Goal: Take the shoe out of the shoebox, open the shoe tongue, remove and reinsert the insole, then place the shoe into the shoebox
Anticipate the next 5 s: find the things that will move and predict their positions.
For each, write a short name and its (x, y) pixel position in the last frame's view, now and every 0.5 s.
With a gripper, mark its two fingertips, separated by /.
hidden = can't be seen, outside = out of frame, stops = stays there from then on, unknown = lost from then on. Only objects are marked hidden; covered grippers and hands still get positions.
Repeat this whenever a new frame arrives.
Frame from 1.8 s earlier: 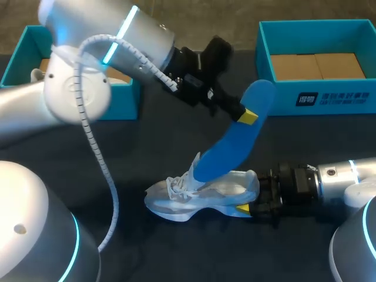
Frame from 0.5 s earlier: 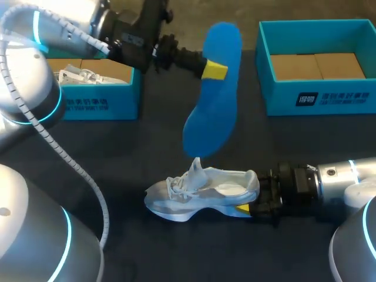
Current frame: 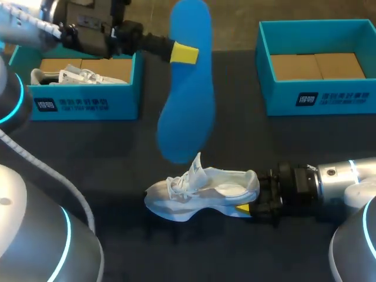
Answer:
blue and black insole: (187, 86) (182, 72) (175, 61) (179, 65) (184, 69) stops
robot's left gripper: (197, 56)/(197, 57) (191, 44)/(191, 45) (182, 26)/(181, 26) (190, 34)/(190, 34) stops
robot's right gripper: (235, 207)/(235, 184) (235, 207)/(235, 184) (235, 207)/(235, 184) (235, 207)/(235, 184) (237, 209)/(236, 183) (246, 210)/(246, 182) (256, 204)/(256, 177) (253, 200)/(254, 171) (250, 195)/(251, 168) (247, 189)/(250, 164) (240, 189)/(244, 161)

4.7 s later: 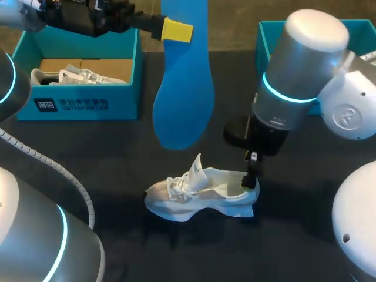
white sneaker: (203, 194) (203, 194) (203, 194) (203, 194) (203, 194) (203, 192) (203, 189) (203, 184) (205, 179) (208, 176) (210, 176)
robot's right gripper: (245, 189)/(249, 162) (238, 189)/(242, 161) (231, 182)/(234, 153) (225, 184)/(227, 155) (224, 186)/(226, 161) (222, 178)/(222, 174) (224, 175)/(224, 174) (227, 172)/(228, 171) (229, 170)/(229, 169) (232, 175)/(233, 175) (233, 176)/(234, 176)

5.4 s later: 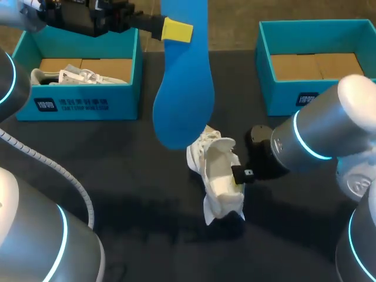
blue and black insole: (184, 69) (184, 69) (184, 69) (184, 69) (184, 69) (184, 69) (184, 69) (183, 67) (181, 59) (178, 50) (177, 49)
white sneaker: (214, 174) (215, 181) (216, 187) stops
robot's left gripper: (191, 34)/(190, 34) (191, 33)/(190, 34) (191, 33)/(190, 34) (191, 33)/(190, 34) (191, 33)/(190, 34) (191, 33)/(190, 34) (191, 33)/(190, 34) (191, 33)/(190, 34) (191, 33)/(190, 34) (186, 29)/(186, 31) (176, 34)/(176, 36)
robot's right gripper: (234, 183)/(235, 183) (235, 191)/(236, 191) (233, 197)/(234, 197) (231, 198)/(233, 199) (219, 193)/(240, 196) (229, 186)/(251, 189) (244, 172)/(261, 179) (271, 157)/(275, 169) (280, 143)/(280, 159) stops

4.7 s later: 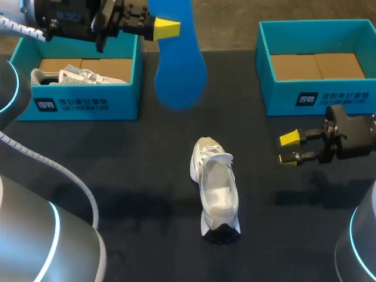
blue and black insole: (177, 47) (177, 50) (176, 53) (180, 77) (180, 91) (179, 97) (179, 104) (178, 109) (177, 114) (176, 118) (177, 120)
robot's left gripper: (179, 27)/(179, 28) (177, 36)/(177, 38) (181, 48)/(180, 50) (182, 73)/(182, 76) (183, 96)/(183, 98) (174, 104)/(174, 106) (177, 117)/(176, 118) (176, 130)/(176, 131) (173, 133)/(173, 134) (173, 132)/(173, 132) (171, 135)/(171, 136)

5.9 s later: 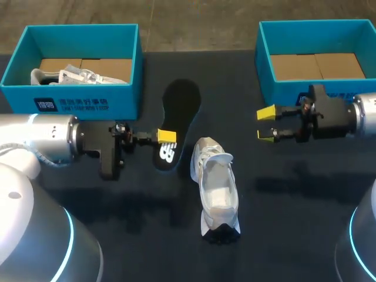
blue and black insole: (177, 123) (186, 126) (194, 127) (198, 125) (199, 126) (200, 127) (200, 128) (200, 130) (200, 127) (200, 126) (200, 130)
robot's left gripper: (175, 138)/(175, 139) (189, 142)/(189, 142) (192, 144)/(193, 145) (199, 142)/(199, 142) (202, 144)/(202, 144) (202, 144)/(202, 144) (202, 144)/(202, 144) (202, 144)/(202, 144) (202, 144)/(202, 144) (203, 143)/(203, 144) (189, 134)/(188, 145)
robot's right gripper: (257, 117)/(258, 134) (246, 110)/(247, 128) (236, 110)/(237, 128) (217, 108)/(220, 128) (209, 108)/(213, 127) (208, 113)/(209, 123) (206, 116)/(207, 125) (206, 124)/(206, 125) (203, 122)/(203, 126) (202, 123)/(203, 124) (203, 127)/(203, 128)

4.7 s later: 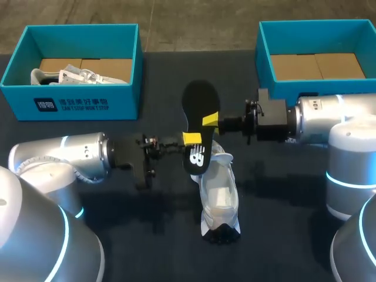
blue and black insole: (200, 126) (200, 131) stops
robot's left gripper: (200, 139)/(201, 144) (179, 129)/(177, 144) (158, 104)/(151, 125) (170, 86)/(153, 108) (187, 69)/(161, 88) (194, 64)/(159, 76) (201, 73)/(162, 76) (213, 68)/(175, 69) (207, 70)/(171, 76) (185, 74)/(155, 88) (172, 83)/(148, 102)
robot's right gripper: (203, 123)/(203, 124) (204, 130)/(204, 131) stops

